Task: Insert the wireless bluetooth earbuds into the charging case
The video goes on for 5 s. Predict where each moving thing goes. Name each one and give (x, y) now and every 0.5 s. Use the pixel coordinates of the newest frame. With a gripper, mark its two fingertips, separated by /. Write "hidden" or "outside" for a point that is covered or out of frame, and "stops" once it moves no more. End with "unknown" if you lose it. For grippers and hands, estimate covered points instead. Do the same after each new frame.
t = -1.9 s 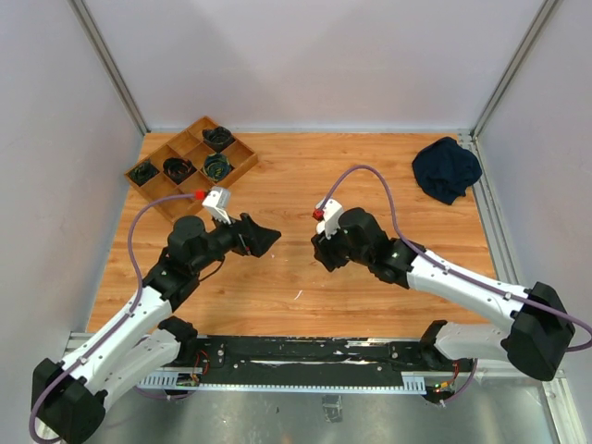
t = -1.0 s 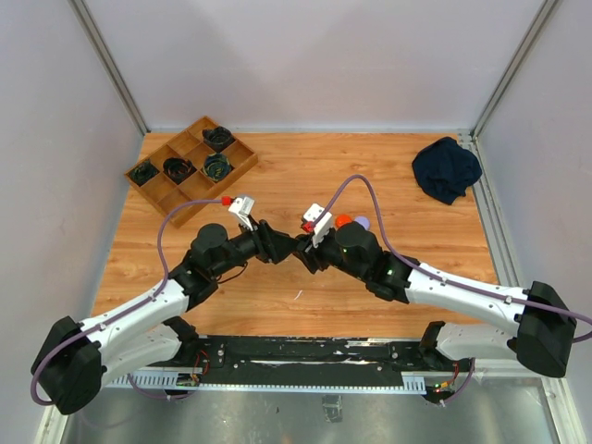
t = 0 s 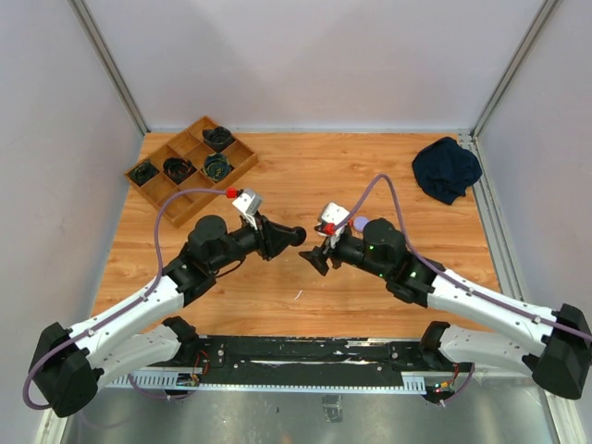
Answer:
black charging case: (297, 236) (302, 239) (307, 243) (312, 246) (307, 247) (307, 244) (307, 241) (312, 240) (317, 240) stops
robot's left gripper: (293, 232)/(297, 235) (301, 233)/(304, 239) (309, 240)/(310, 247) (308, 243)/(309, 251) (303, 230)/(309, 256) (298, 223)/(308, 247) (288, 211)/(304, 232) (264, 209)/(288, 218) (243, 227)/(266, 223) (249, 212)/(272, 208) (251, 223)/(272, 219)
robot's right gripper: (300, 251)/(314, 228) (316, 256)/(322, 232) (310, 259)/(311, 242) (307, 257)/(306, 249) (306, 258)/(305, 251) (305, 257)/(305, 249) (306, 259)/(306, 252) (310, 252)/(312, 246) (316, 252)/(319, 246) stops

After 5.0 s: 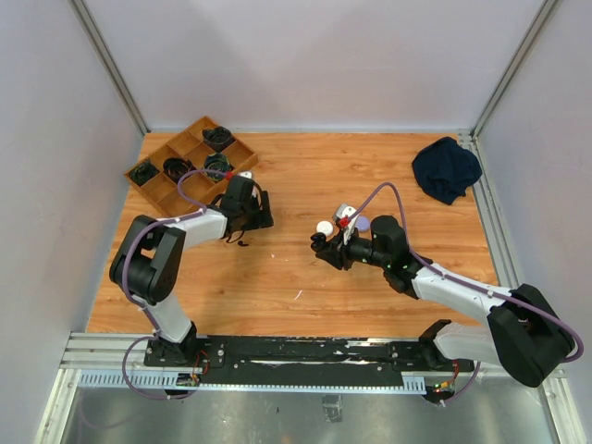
black charging case: (318, 241) (318, 241) (319, 241) (319, 241) (319, 241) (318, 239) (314, 235) (309, 231) stops
black earbud: hidden hidden (245, 230) (245, 230) (246, 232) (252, 231) (270, 226) (290, 224) hidden hidden hidden
robot's left gripper: (251, 224)/(272, 221) (244, 228)/(264, 225) (239, 225)/(254, 224) (239, 226)/(249, 225) (242, 227)/(247, 227) (248, 228)/(253, 228) (270, 212)/(273, 212) (292, 214)/(295, 216) (301, 219)/(304, 222) (308, 219)/(311, 223) (309, 219)/(312, 223)
robot's right gripper: (316, 253)/(320, 248) (316, 253)/(320, 247) (317, 252)/(320, 246) (317, 252)/(320, 246) (317, 251)/(320, 246) (316, 251)/(319, 245) (313, 246)/(316, 240) (306, 242)/(308, 236) (299, 239)/(301, 233) stops

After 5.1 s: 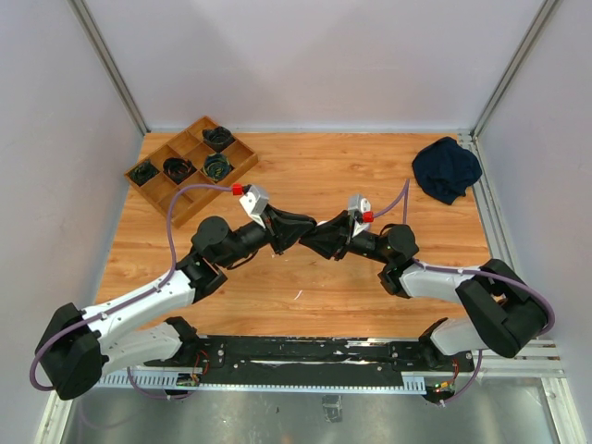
robot's left gripper: (309, 219)/(312, 223) (307, 221)/(309, 225) (306, 222)/(309, 225) (303, 223)/(308, 227) (303, 219)/(311, 225) (300, 215)/(310, 220) (300, 225)/(307, 227) (302, 232)/(308, 234) (307, 229)/(313, 231) stops

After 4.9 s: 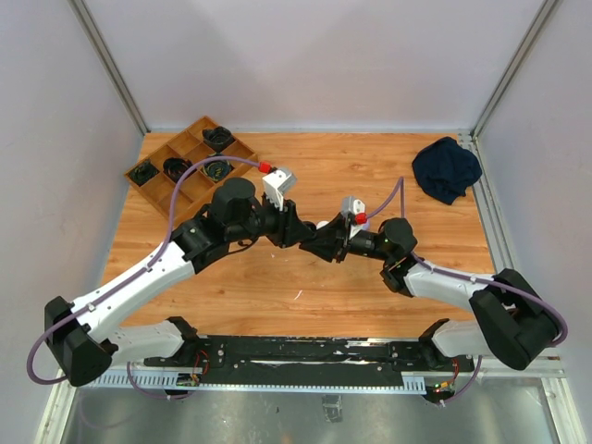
robot's left gripper: (307, 227)/(312, 232) (307, 217)/(314, 225) (276, 217)/(290, 221) (240, 237)/(257, 235) (232, 239)/(250, 236) (231, 241)/(249, 239) (228, 247)/(245, 244) (225, 248)/(239, 245) (232, 238)/(245, 235) (234, 242)/(244, 241) (239, 241)/(244, 241)
robot's right gripper: (299, 246)/(301, 239) (298, 252)/(299, 245) (302, 245)/(304, 239) (307, 248)/(309, 242) stops

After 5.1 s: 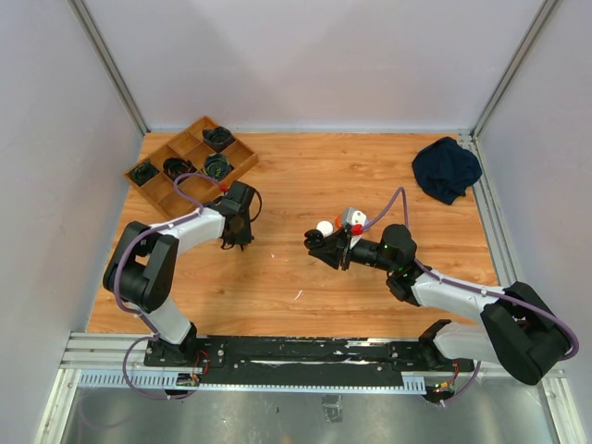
black charging case: (314, 239) (312, 240) (309, 235) (305, 231) (304, 228) stops
black earbud: (242, 246) (252, 243) (268, 231) (284, 219) (298, 224) hidden hidden hidden hidden hidden hidden
robot's left gripper: (242, 242)/(246, 241) (251, 236)/(256, 235) (265, 218)/(269, 218) (281, 212)/(285, 214) (295, 218)/(298, 222) (302, 220)/(305, 226) (305, 222)/(307, 227) (302, 226)/(305, 231) (301, 227)/(305, 234) (291, 219)/(303, 237) (286, 211)/(305, 233)
robot's right gripper: (309, 251)/(312, 244) (308, 252)/(310, 245) (305, 247)/(308, 241) (300, 243)/(302, 237) (298, 241)/(300, 234) stops

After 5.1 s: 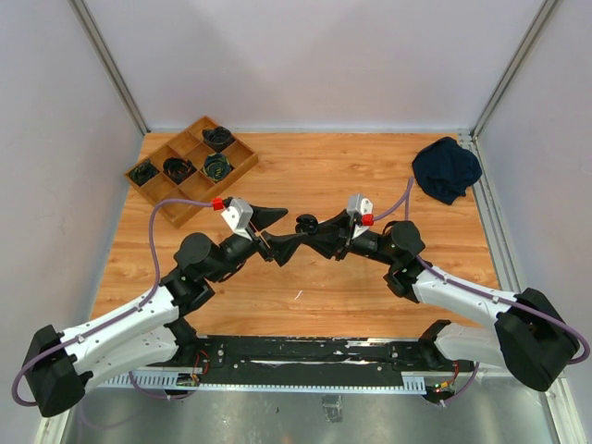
black charging case: (306, 225) (307, 224) (306, 228) (303, 232) (301, 235) (301, 241) (321, 238) (352, 227) (377, 224) stops
robot's left gripper: (288, 211)/(307, 232) (278, 209)/(300, 226) (270, 209)/(293, 225) (286, 219)/(300, 234) (300, 232)/(307, 243) (300, 230)/(305, 241) (285, 219)/(298, 231) (229, 204)/(259, 211) (213, 209)/(245, 215) (209, 208)/(242, 214) (206, 209)/(239, 214)
robot's right gripper: (299, 237)/(301, 230) (299, 237)/(301, 230) (300, 240)/(302, 233) (298, 245)/(299, 238) (295, 248)/(296, 241) (296, 250)/(296, 244) (301, 250)/(303, 244) (345, 233)/(349, 231) (377, 231)/(382, 232) (372, 230)/(376, 231) (367, 229)/(378, 232)

